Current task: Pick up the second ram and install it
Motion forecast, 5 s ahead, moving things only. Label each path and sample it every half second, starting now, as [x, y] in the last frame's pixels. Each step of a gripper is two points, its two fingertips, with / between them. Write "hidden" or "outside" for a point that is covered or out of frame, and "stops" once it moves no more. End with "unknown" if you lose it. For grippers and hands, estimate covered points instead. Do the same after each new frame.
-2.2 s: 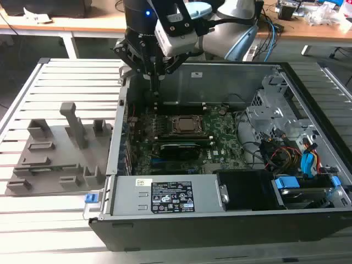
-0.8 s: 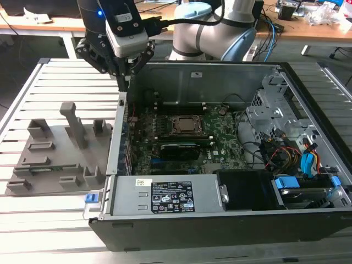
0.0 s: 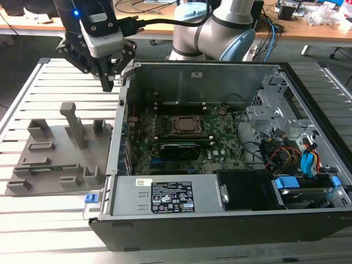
black robot gripper: [106, 91]/[109, 91] [96, 91]/[99, 91] [86, 92]/[89, 91] [77, 92]/[80, 91] [69, 92]/[72, 92] [61, 92]/[64, 92] [53, 92]/[56, 92] [44, 93]/[48, 92] [35, 93]/[39, 92] [29, 93]/[32, 92] [24, 93]/[28, 93]

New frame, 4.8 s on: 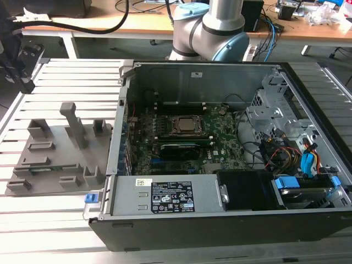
black robot gripper: [25, 93]/[29, 92] [22, 94]/[26, 93] [22, 96]/[26, 96] [24, 100]/[27, 99] stops

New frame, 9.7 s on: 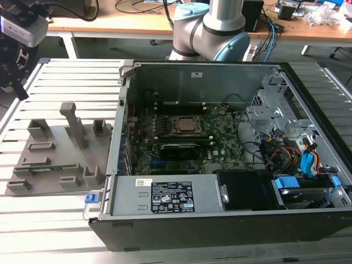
black robot gripper: [21, 100]/[25, 98] [21, 100]/[25, 98] [21, 100]/[25, 98] [21, 100]/[24, 98] [20, 100]/[24, 98] [20, 101]/[24, 98] [19, 101]/[23, 98] [19, 101]/[23, 98] [18, 102]/[23, 98] [17, 104]/[23, 97] [16, 105]/[23, 97]

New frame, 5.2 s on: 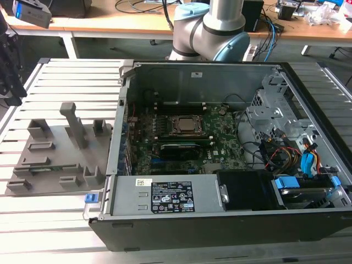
black robot gripper: [16, 105]/[23, 97] [17, 107]/[24, 99] [18, 109]/[25, 100] [19, 111]/[26, 102] [20, 112]/[27, 103] [21, 114]/[28, 105] [22, 115]/[29, 107] [24, 117]/[30, 108] [25, 120]/[31, 111] [26, 123]/[33, 114] [28, 125]/[34, 116]

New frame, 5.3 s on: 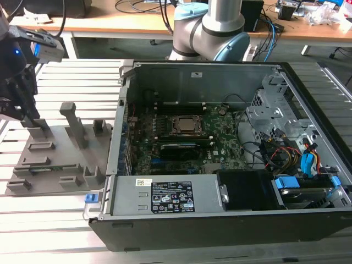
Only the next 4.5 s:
black robot gripper: [29, 127]/[35, 118] [30, 128]/[36, 119] [32, 131]/[38, 122] [33, 133]/[39, 125] [34, 134]/[40, 126] [35, 136]/[42, 127] [37, 138]/[43, 129] [38, 140]/[44, 131] [40, 143]/[45, 133] [41, 145]/[47, 136]

